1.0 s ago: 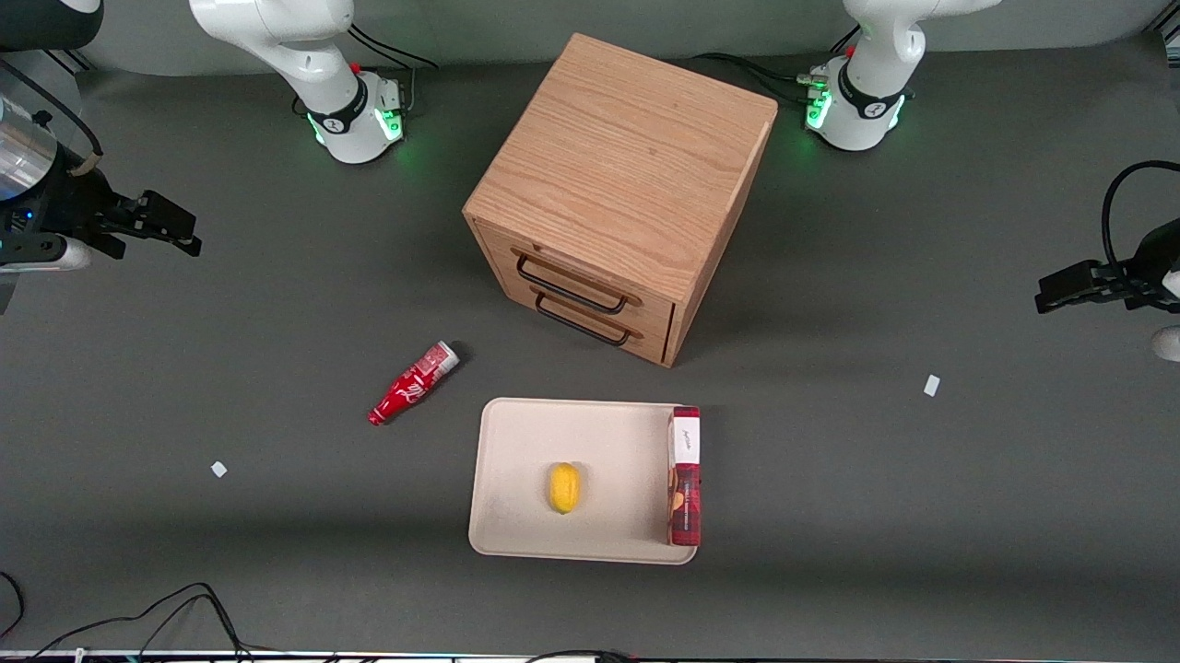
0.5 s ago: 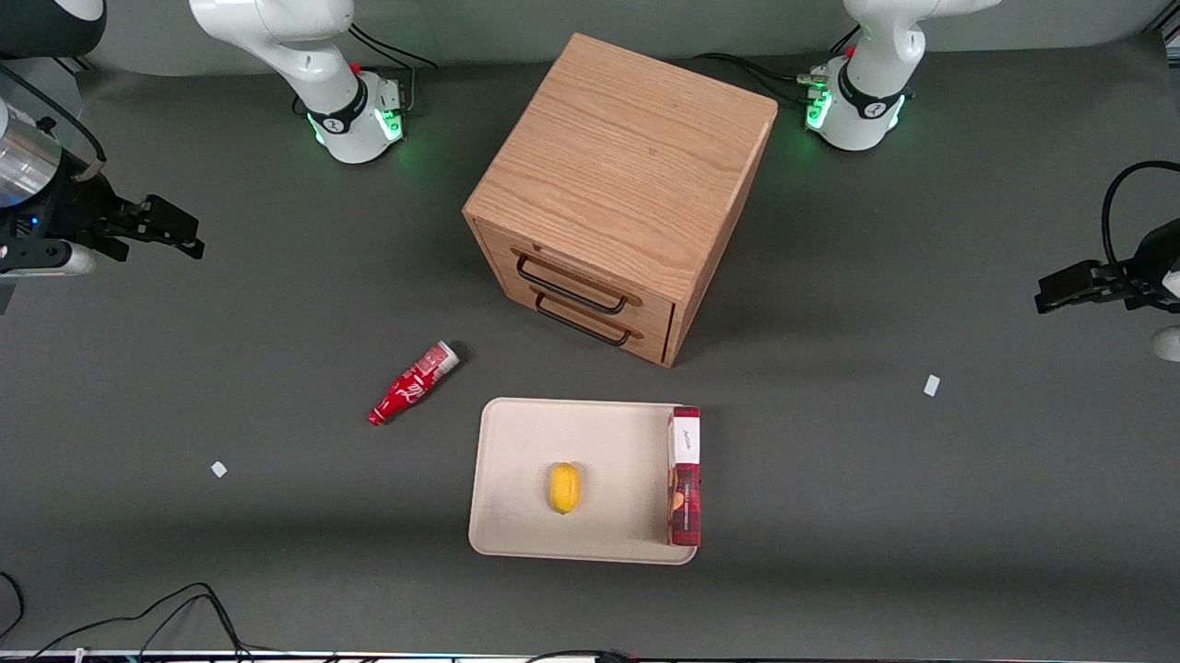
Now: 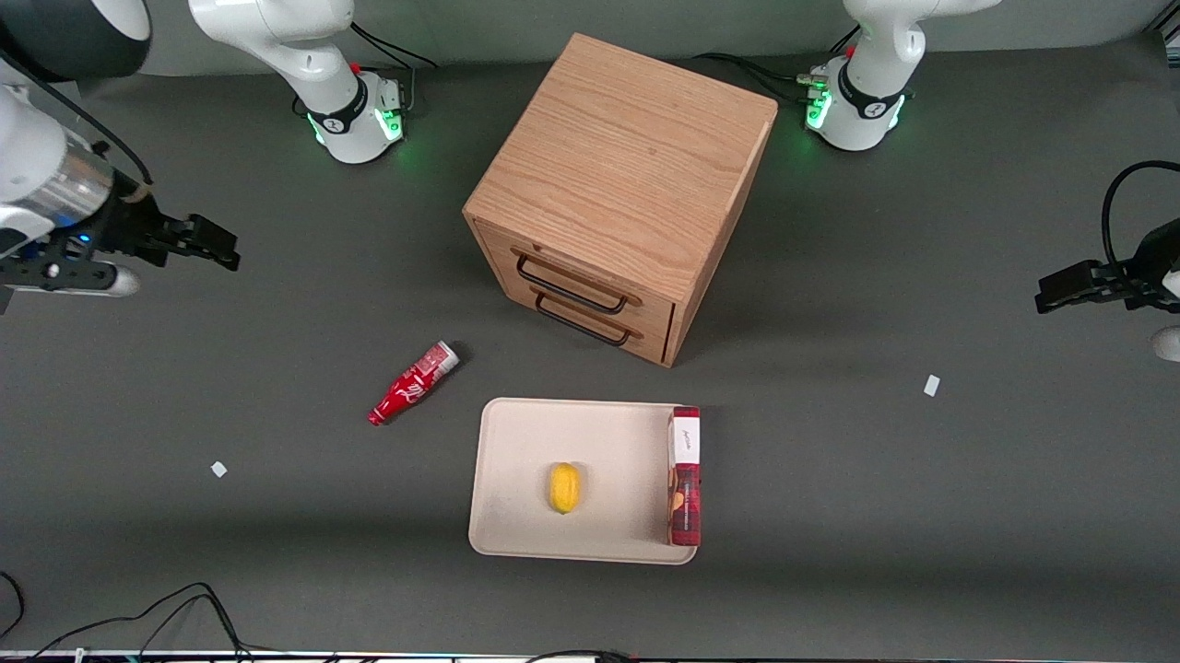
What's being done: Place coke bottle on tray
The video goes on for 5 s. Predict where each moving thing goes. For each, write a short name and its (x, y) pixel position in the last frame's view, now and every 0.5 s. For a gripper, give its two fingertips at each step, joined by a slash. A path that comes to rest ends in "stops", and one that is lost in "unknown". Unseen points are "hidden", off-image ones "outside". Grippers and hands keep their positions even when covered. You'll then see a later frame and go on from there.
red coke bottle: (415, 383) (415, 383) (415, 383) (415, 383) (415, 383) (413, 385) (398, 390) (377, 396) (398, 420) (436, 458) (476, 488)
gripper: (171, 261)/(236, 264) (259, 299)/(318, 315) (331, 356)/(376, 383) (385, 369)/(419, 400) (402, 365)/(435, 396) (412, 371)/(431, 389) (402, 376)/(422, 394) (348, 373)/(377, 388) (361, 381)/(399, 384) (424, 462)/(459, 455) (462, 483)/(493, 477)

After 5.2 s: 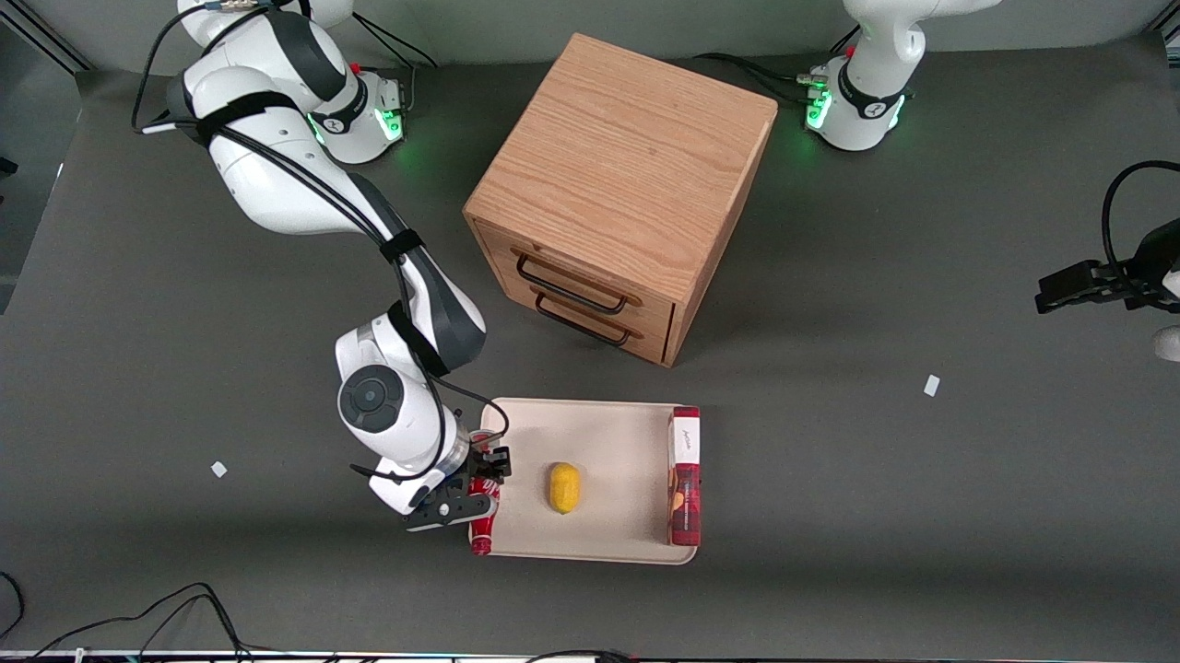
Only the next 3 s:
red coke bottle: (485, 492) (505, 493) stops
gripper: (470, 485)/(501, 479) (493, 486)/(522, 481) (491, 491)/(529, 485) (482, 497)/(532, 489) (388, 488)/(445, 484) (253, 393)/(314, 393) (159, 289)/(222, 290)

